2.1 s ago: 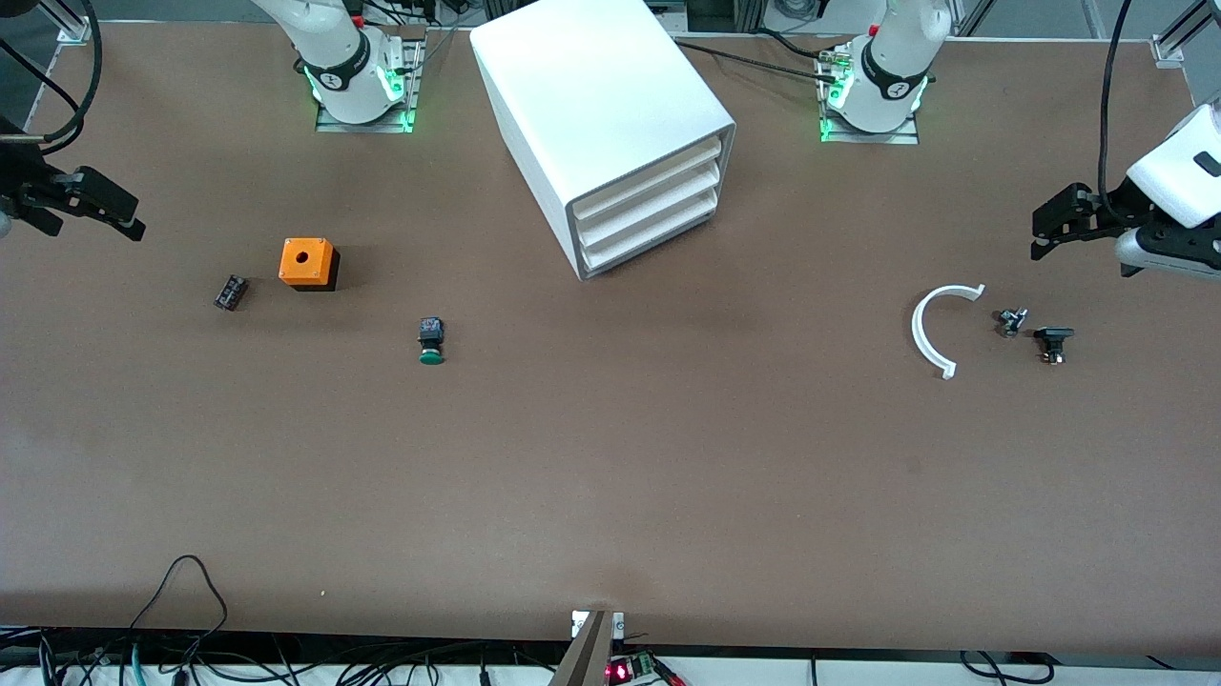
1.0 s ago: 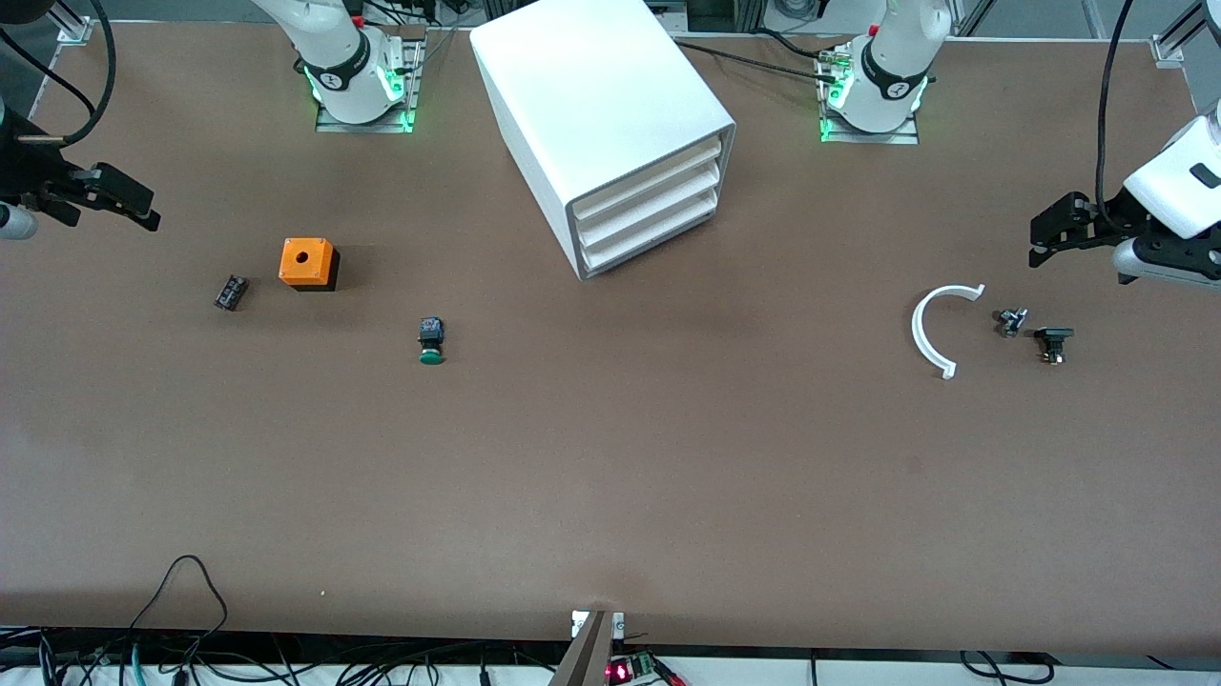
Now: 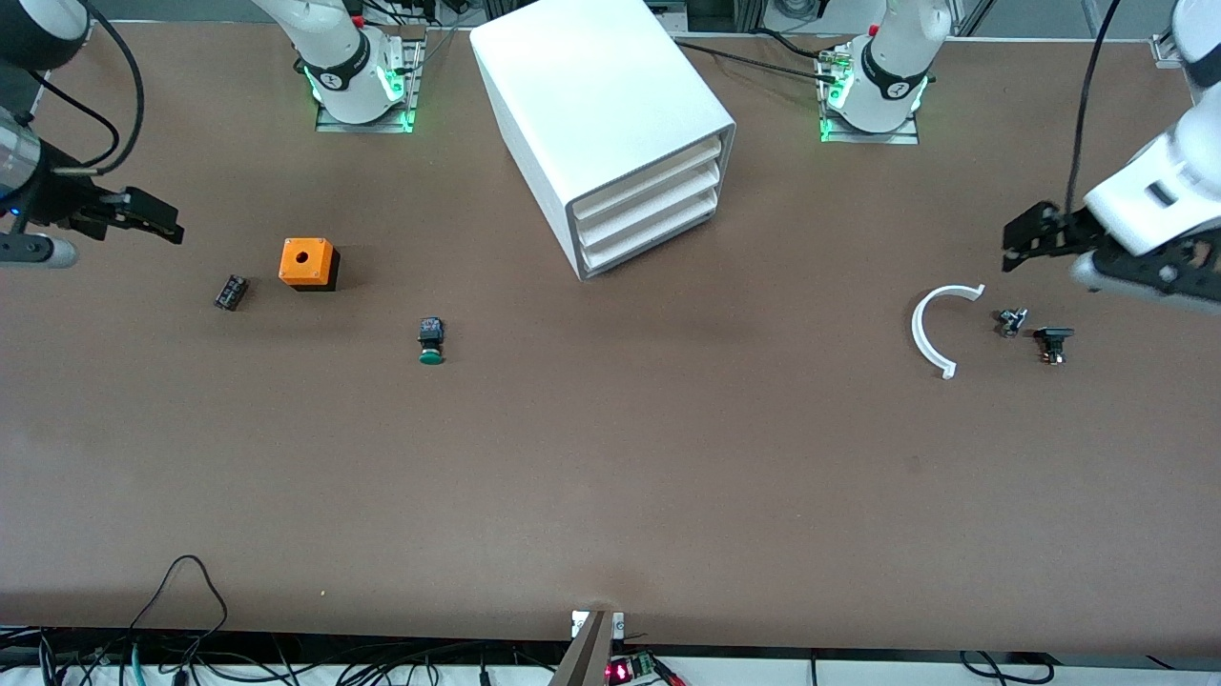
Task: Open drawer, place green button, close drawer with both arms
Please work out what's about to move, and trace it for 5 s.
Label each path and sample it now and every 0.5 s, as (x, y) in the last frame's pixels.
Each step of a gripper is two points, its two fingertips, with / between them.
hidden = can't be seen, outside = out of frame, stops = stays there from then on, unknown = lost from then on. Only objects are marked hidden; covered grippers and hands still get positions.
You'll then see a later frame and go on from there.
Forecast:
green push button: (431, 341) (431, 341) (431, 341) (431, 341) (431, 341) (431, 341) (431, 341) (431, 341) (431, 342) (427, 365) (444, 374)
white drawer: (614, 189) (614, 189) (614, 189) (614, 189) (614, 189) (614, 189) (618, 193) (631, 207) (674, 269) stops
robot's left gripper: (1004, 267)/(1082, 286) (948, 296)/(1015, 317) (867, 310)/(915, 327) (759, 291)/(789, 302) (694, 244)/(715, 261) (662, 216)/(680, 230) (657, 210)/(669, 218) (670, 236)/(675, 239) (721, 306)/(724, 308) (728, 317)/(746, 328) (744, 319)/(766, 334)
robot's right gripper: (109, 235)/(179, 239) (190, 285)/(253, 284) (271, 333)/(329, 330) (341, 348)/(394, 343) (375, 348)/(424, 341) (395, 339)/(442, 333) (412, 335)/(457, 330) (421, 335)/(451, 333) (426, 338)/(447, 336) (422, 359)/(443, 354) (402, 387)/(426, 370)

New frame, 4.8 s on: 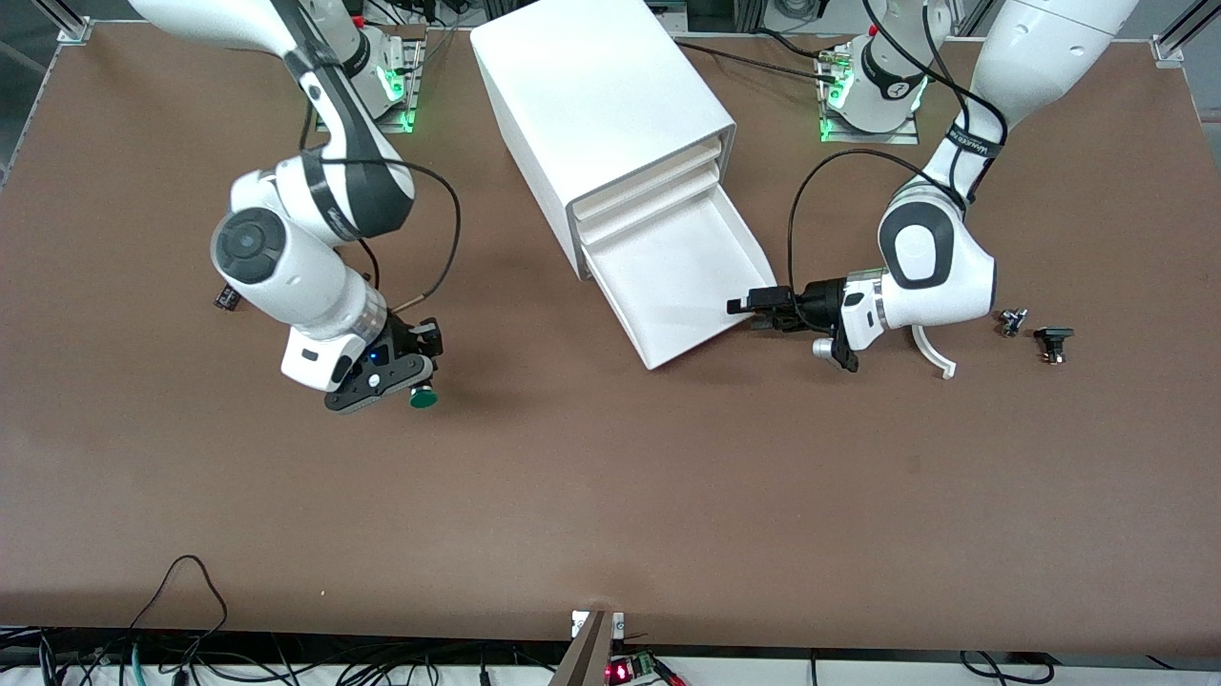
green push button: (420, 381) (474, 366) (568, 321) (646, 283) (662, 279) (677, 274) stops
robot's left gripper: (728, 311)/(749, 326) (804, 343)/(826, 358) (920, 343)/(962, 372) (1037, 296)/(1110, 320) (1051, 284)/(1127, 303) (1050, 273)/(1129, 280) (1053, 273)/(1131, 279) (1047, 291)/(1124, 296) (935, 344)/(997, 337) (810, 378)/(860, 360) (735, 374)/(776, 349)
robot's right gripper: (407, 376)/(431, 366) (454, 374)/(471, 351) (569, 334)/(571, 308) (648, 294)/(639, 273) (662, 291)/(651, 272) (666, 293)/(657, 274) (671, 291)/(661, 266) (687, 300)/(673, 253) (627, 299)/(628, 243) (414, 357)/(466, 301) (223, 335)/(298, 307)

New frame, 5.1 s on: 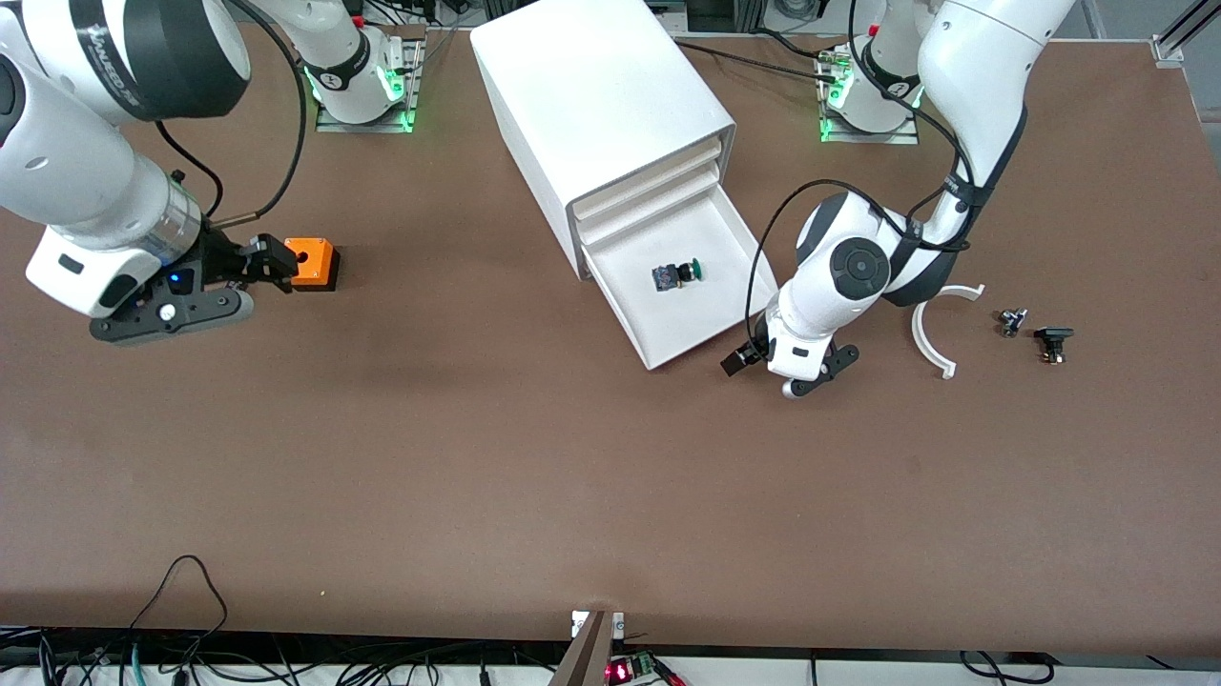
green push button: (677, 274) (677, 274) (653, 238) hidden hidden hidden hidden hidden hidden hidden hidden
white drawer: (675, 272) (675, 272) (650, 236) (627, 204) (617, 191) stops
robot's left gripper: (729, 368)/(769, 343) (720, 344)/(759, 321) (686, 310)/(729, 291) (666, 267)/(710, 253) (654, 243)/(700, 232) (664, 258)/(707, 241) (787, 361)/(822, 327) (923, 340)/(974, 315) (1024, 262)/(1087, 242) (1019, 241)/(1093, 228) (1026, 238)/(1105, 239)
robot's right gripper: (207, 302)/(284, 286) (122, 273)/(200, 280) (52, 267)/(125, 282) (67, 215)/(137, 226) (76, 223)/(146, 232) (72, 223)/(144, 229) (79, 214)/(149, 219) (71, 186)/(142, 191) (78, 208)/(150, 215) stops

